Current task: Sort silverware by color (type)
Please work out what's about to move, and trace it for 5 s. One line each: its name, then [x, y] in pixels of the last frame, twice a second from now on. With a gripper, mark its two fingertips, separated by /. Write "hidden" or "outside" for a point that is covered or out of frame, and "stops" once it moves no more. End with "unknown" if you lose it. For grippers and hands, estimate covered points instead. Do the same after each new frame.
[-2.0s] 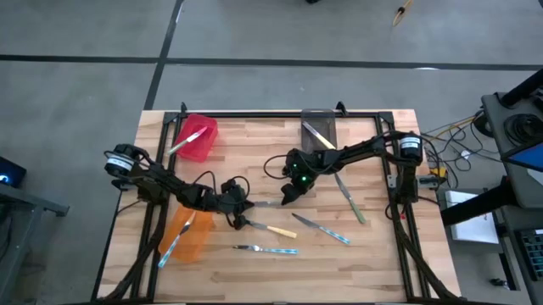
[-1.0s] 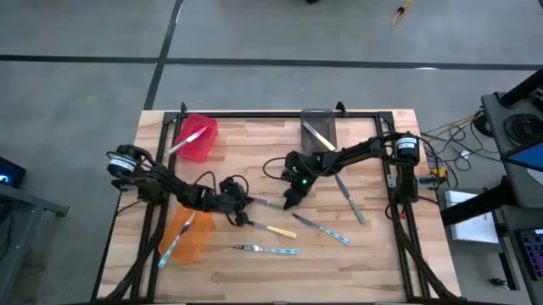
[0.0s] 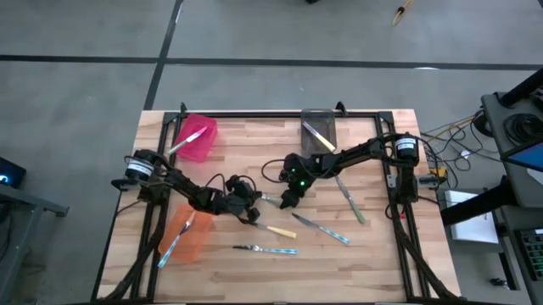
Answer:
green-handled knife: [264, 197] [264, 197] [265, 198] [264, 196] [262, 194] [262, 194] [263, 193] [264, 193] [266, 193] [267, 193] [266, 180]
robot's left gripper: [261, 193]/[261, 193] [261, 192]/[261, 192] [261, 193]/[261, 193] [261, 192]/[261, 192] [259, 186]/[259, 186] [263, 183]/[263, 183] [257, 182]/[257, 182] [256, 185]/[256, 185] [255, 186]/[255, 186] [257, 178]/[257, 178] [244, 164]/[244, 164]
robot's right gripper: [285, 211]/[288, 207] [285, 214]/[289, 209] [288, 211]/[288, 211] [286, 212]/[286, 212] [283, 215]/[287, 211] [282, 197]/[283, 189] [287, 205]/[288, 195] [284, 212]/[285, 201] [287, 203]/[288, 199] [283, 202]/[283, 199] [282, 190]/[283, 187]

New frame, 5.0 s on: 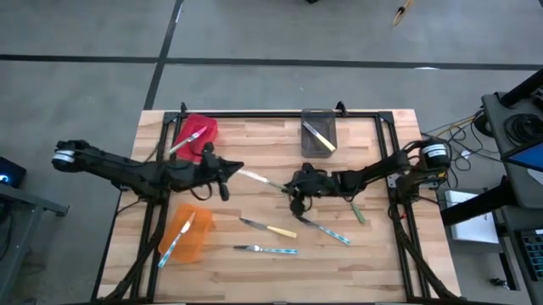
green-handled knife: [266, 180] [273, 117] [270, 179] [271, 198] [273, 199] hidden hidden hidden [188, 141] stops
robot's left gripper: [244, 164]/[244, 164] [223, 152]/[223, 152] [244, 178]/[244, 178] [268, 191]/[265, 202] [280, 199]/[278, 206] [274, 190]/[274, 191] [194, 144]/[195, 145] [180, 141]/[181, 142] [179, 142]/[180, 144] [179, 141]/[180, 144] [181, 137]/[185, 146]
robot's right gripper: [282, 190]/[283, 187] [280, 134]/[280, 131] [278, 181]/[276, 177] [278, 201]/[275, 197] [279, 203]/[276, 199] [275, 194]/[269, 186] [275, 180]/[273, 170] [279, 182]/[277, 171] stops

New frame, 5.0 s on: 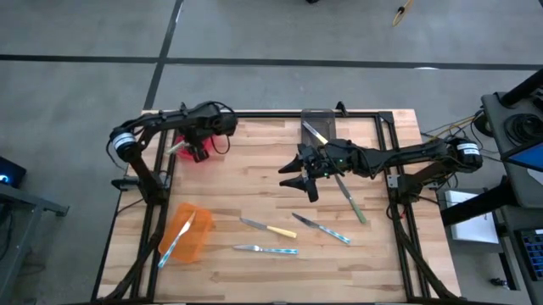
blue-handled knife: [321, 229] [321, 229] [321, 229] [321, 229] [321, 229] [321, 230] [317, 226] [313, 222] [311, 217] [308, 216] [307, 212]
robot's left gripper: [181, 137]/[185, 146] [198, 129]/[203, 138] [236, 145]/[241, 156] [249, 169]/[252, 181] [252, 181]/[254, 193] [252, 182]/[254, 195] [255, 181]/[257, 194] [258, 180]/[259, 193] [258, 186]/[259, 200] [287, 204]/[286, 219] [305, 201]/[307, 215]
robot's right gripper: [280, 183]/[278, 173] [284, 188]/[284, 180] [313, 202]/[319, 196] [330, 228]/[337, 220] [334, 235]/[341, 226] [324, 241]/[329, 230] [323, 236]/[325, 233] [321, 226]/[321, 225] [307, 217]/[306, 216] stops

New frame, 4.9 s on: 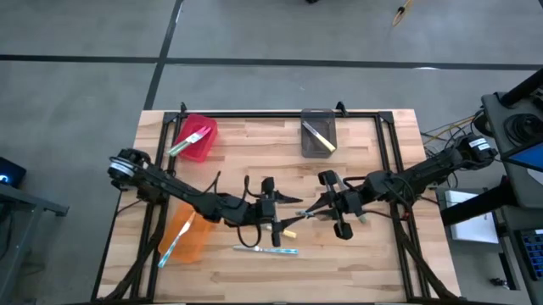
blue-handled knife: [307, 213] [306, 207] [302, 202] [271, 189] [220, 237] [197, 247] [181, 245] [178, 244] [176, 242] [177, 241] [174, 237]
robot's left gripper: [303, 201]/[305, 215] [305, 201]/[307, 211] [305, 199]/[305, 201] [259, 196]/[260, 198] [205, 251]/[207, 253] [167, 264]/[169, 265] [162, 259]/[163, 261] [161, 257]/[163, 258] [160, 254]/[162, 256] [165, 254]/[167, 256] [165, 254]/[167, 256]
robot's right gripper: [307, 215]/[307, 214] [305, 207]/[305, 206] [303, 203]/[302, 197] [303, 195]/[302, 183] [307, 188]/[308, 175] stops

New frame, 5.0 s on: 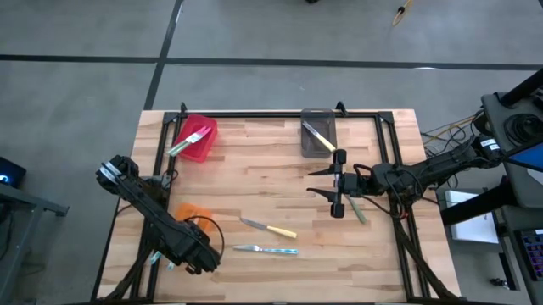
yellow-handled knife: [269, 228] [269, 228] [269, 228] [269, 228] [269, 228] [269, 228] [269, 225] [270, 216] [270, 206] [280, 177] [299, 130]
robot's left gripper: [165, 254]/[168, 256] [213, 229]/[215, 232] [239, 220]/[239, 221] [244, 212]/[244, 212] [246, 188]/[246, 188] [239, 183]/[239, 183] [241, 185]/[241, 185] [240, 181]/[240, 181] [234, 173]/[234, 173] stops
robot's right gripper: [307, 188]/[307, 175] [307, 187]/[307, 175] [298, 196]/[299, 185] [295, 204]/[298, 194] [287, 226]/[288, 215] [277, 234]/[279, 225] [277, 233]/[279, 225] [280, 229]/[280, 227] [282, 220]/[283, 217] [278, 185]/[279, 183] [298, 140]/[300, 138]

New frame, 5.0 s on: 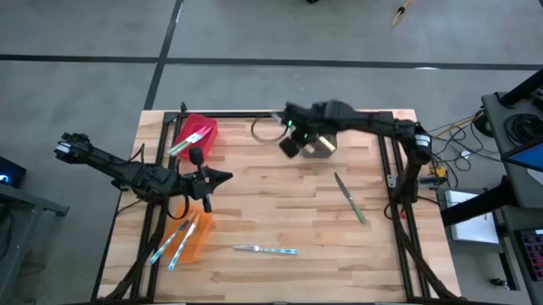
yellow-handled knife: [298, 130] [318, 132] [322, 131] [320, 134] [319, 135] [315, 138] stops
robot's left gripper: [233, 174]/[233, 174] [233, 174]/[233, 174] [233, 174]/[233, 174] [233, 174]/[233, 174] [233, 174]/[233, 174] [233, 174]/[233, 174] [233, 175]/[233, 175] [244, 198]/[244, 198] [253, 223]/[253, 223] [255, 233]/[255, 233] [263, 242]/[264, 246]
robot's right gripper: [296, 141]/[298, 139] [327, 142]/[329, 141] [332, 141]/[334, 140] [330, 142]/[332, 141] [324, 140]/[326, 139] [322, 141]/[326, 138] [308, 133]/[311, 129] [291, 172]/[292, 168] [304, 187]/[304, 183] [317, 184]/[316, 181] [319, 185]/[318, 181]

